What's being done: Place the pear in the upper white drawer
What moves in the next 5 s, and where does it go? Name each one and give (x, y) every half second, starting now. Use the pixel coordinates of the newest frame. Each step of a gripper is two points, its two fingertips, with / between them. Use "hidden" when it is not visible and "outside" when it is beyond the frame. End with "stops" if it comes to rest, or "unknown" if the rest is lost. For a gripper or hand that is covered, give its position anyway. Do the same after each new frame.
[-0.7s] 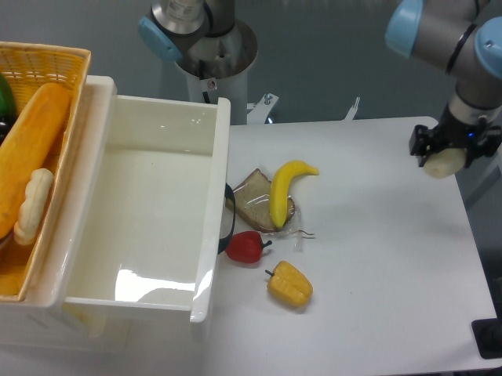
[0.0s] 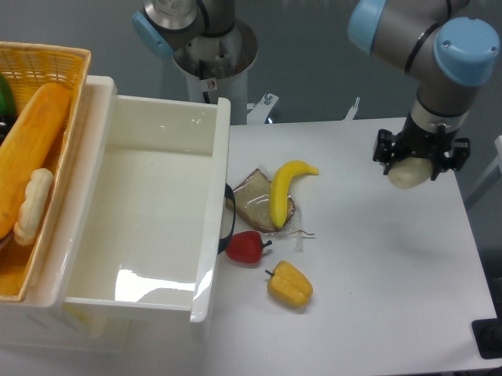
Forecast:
pale cream pear: (410, 169) (350, 154) (291, 138) (220, 156) (159, 187) (145, 211) (146, 221) (167, 234) (181, 244) (177, 250) (180, 253)
gripper: (409, 179)/(403, 178) (374, 163)/(368, 162) (298, 143)/(291, 143) (218, 161)/(211, 159) (159, 204)/(149, 202) (153, 219)/(144, 216) (164, 229)/(128, 218) (173, 223)/(124, 208) (191, 200)/(138, 187) (269, 173)/(212, 169) (344, 171)/(296, 163)

